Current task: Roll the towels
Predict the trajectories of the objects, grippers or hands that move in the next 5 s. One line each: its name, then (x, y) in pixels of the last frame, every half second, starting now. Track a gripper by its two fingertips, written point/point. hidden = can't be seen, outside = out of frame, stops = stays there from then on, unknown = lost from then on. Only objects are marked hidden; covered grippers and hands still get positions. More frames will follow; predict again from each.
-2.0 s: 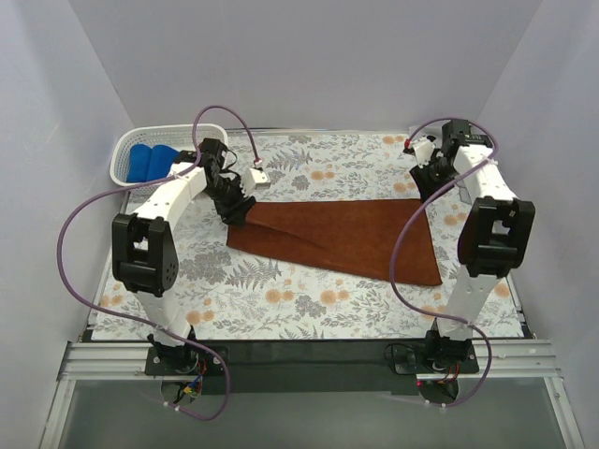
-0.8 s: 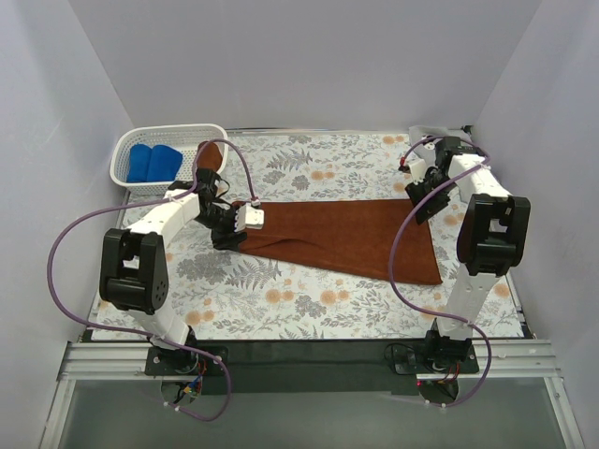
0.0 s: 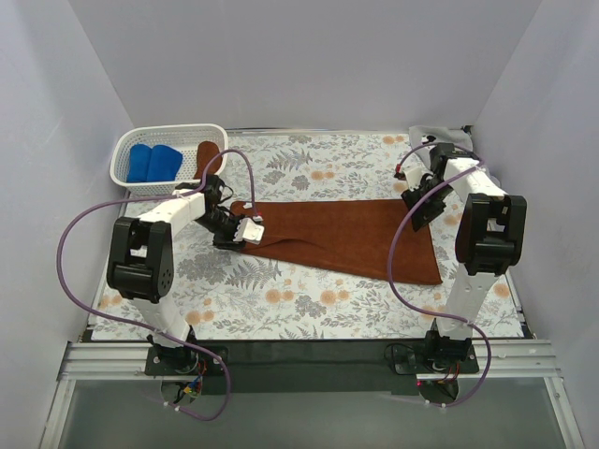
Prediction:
brown towel with white tag: (339, 236) (339, 236) (334, 238) (329, 247) (328, 251) (328, 251) (328, 251) (328, 251) (328, 251) (329, 246) (330, 239)
robot's left gripper: (244, 242)/(241, 251) (242, 246)/(241, 249) (233, 262)/(232, 264) (221, 292)/(219, 295) (217, 285)/(211, 299) (230, 213)/(234, 221) (228, 206)/(235, 216) (227, 205)/(235, 214) (230, 206)/(235, 212) (235, 207)/(236, 209) (238, 194)/(239, 196)
robot's right gripper: (415, 230)/(421, 226) (415, 233)/(421, 229) (415, 237)/(421, 234) (416, 241)/(422, 238) (418, 240)/(424, 236) (416, 198)/(422, 195) (411, 199)/(419, 196) (414, 203)/(416, 203) (415, 203)/(415, 203) (418, 206)/(419, 205) (425, 200)/(426, 200)

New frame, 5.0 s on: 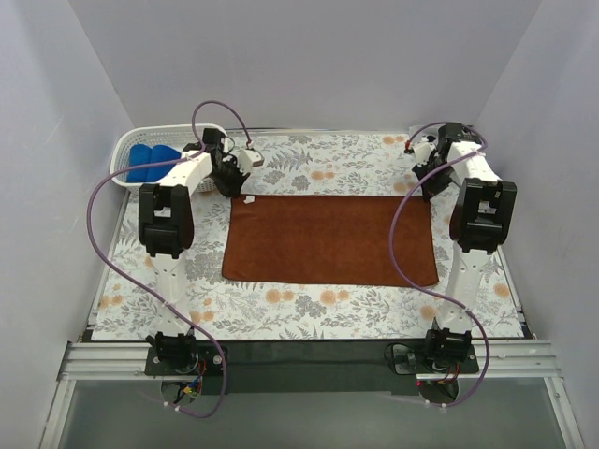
brown towel with white tag: (330, 239) (329, 249) (327, 258) stops
robot's left gripper: (237, 195)/(239, 197) (226, 195)/(227, 197) (220, 251)/(220, 253) (220, 252)/(221, 254) (218, 257)/(218, 259) (221, 267)/(221, 269) (220, 267)/(221, 269) (218, 271)/(218, 278) (219, 262)/(219, 271) (238, 253)/(239, 260) (237, 259)/(239, 265)
robot's right gripper: (426, 200)/(427, 200) (432, 208)/(433, 207) (431, 245)/(431, 244) (429, 251)/(430, 250) (433, 257)/(434, 256) (431, 269)/(431, 269) (431, 268)/(432, 267) (436, 279)/(438, 275) (437, 261)/(441, 256) (416, 257)/(419, 254) (420, 266)/(425, 261)

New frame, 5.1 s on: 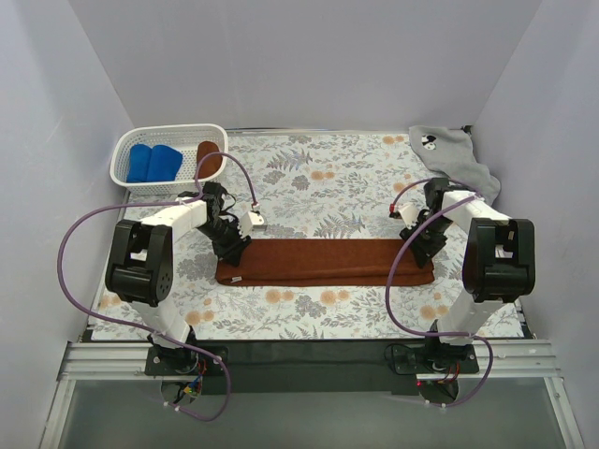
brown towel with white tag: (326, 262) (326, 262) (326, 262) (326, 262) (326, 262) (326, 263) (326, 263) (328, 257) (328, 248) (328, 243) (331, 243)
robot's left gripper: (237, 259)/(239, 265) (237, 259)/(239, 264) (237, 259)/(240, 264) (237, 259)/(240, 264) (237, 259)/(239, 263) (237, 259)/(239, 264) (229, 270)/(230, 274) (230, 273)/(232, 275) (235, 251)/(239, 257) (235, 244)/(241, 251) (236, 239)/(243, 247)
robot's right gripper: (420, 266)/(426, 261) (419, 259)/(424, 255) (423, 263)/(426, 260) (426, 265)/(427, 264) (430, 275)/(432, 271) (425, 265)/(429, 259) (417, 272)/(420, 268) (417, 259)/(422, 256) (425, 223)/(434, 219) (418, 237)/(427, 235) (430, 237)/(431, 237)

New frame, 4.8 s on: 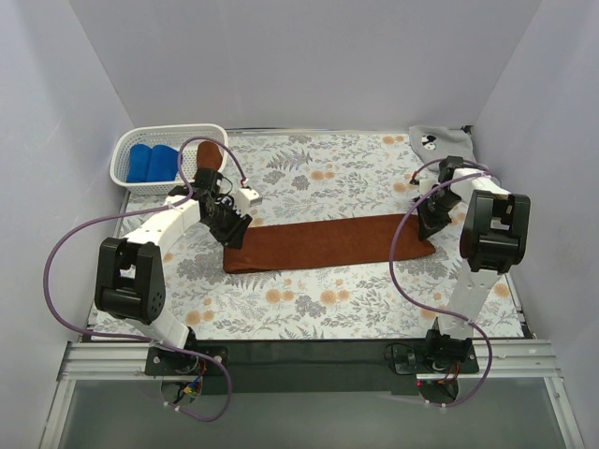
robot's left gripper: (236, 240)/(242, 247) (238, 238)/(247, 249) (240, 232)/(256, 251) stops
robot's right gripper: (421, 239)/(422, 239) (435, 223)/(436, 223) (387, 233)/(388, 233) (363, 240)/(364, 240) (353, 237)/(357, 235) (374, 228)/(375, 227) (364, 231)/(366, 230) (348, 217)/(354, 215) (338, 224)/(344, 222) (339, 226)/(342, 225) (336, 213)/(337, 213)

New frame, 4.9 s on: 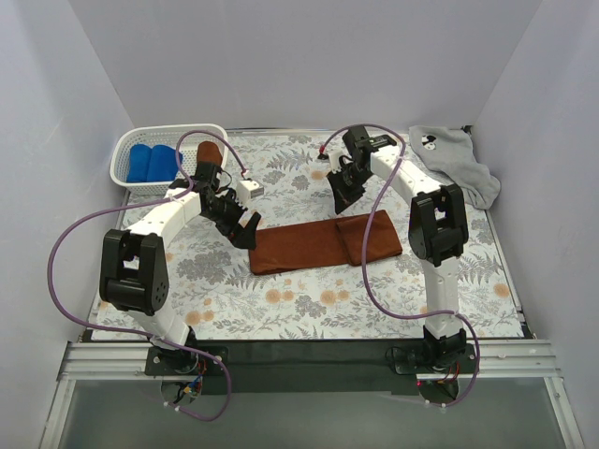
robot's left gripper: (239, 229)/(256, 247) (239, 230)/(256, 248) (240, 230)/(257, 248) (242, 232)/(258, 248) (243, 232)/(259, 249) (258, 245)/(269, 261) (265, 259)/(266, 260) (263, 196)/(267, 202) (267, 204)/(272, 212) (302, 227)/(306, 235) (323, 258)/(324, 261)
robot's right gripper: (336, 213)/(337, 213) (336, 225)/(343, 221) (339, 229)/(340, 228) (336, 218)/(337, 217) (335, 220)/(336, 220) (342, 214)/(350, 209) (374, 214)/(376, 213) (369, 261)/(370, 261) (363, 259)/(367, 258) (364, 268)/(368, 266) (369, 271)/(372, 270)

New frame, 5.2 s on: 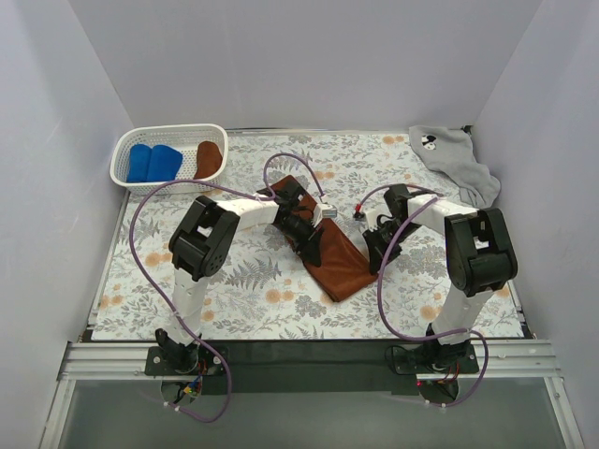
robot's left gripper: (320, 264)/(320, 266) (317, 258)/(319, 261) (299, 225)/(301, 228) (296, 228)/(298, 231) (296, 228)/(298, 231) (295, 228)/(297, 230) (294, 228)/(296, 230) (295, 222)/(297, 225) (282, 216)/(286, 229) (304, 287)/(300, 299) (315, 295)/(313, 300)
robot's right gripper: (372, 273)/(372, 272) (365, 283)/(365, 282) (349, 294)/(352, 293) (349, 250)/(352, 249) (339, 260)/(342, 259) (339, 261)/(339, 260) (343, 260)/(344, 260) (342, 260)/(343, 260) (348, 246)/(353, 244) (326, 259)/(328, 259) (327, 268)/(328, 267)

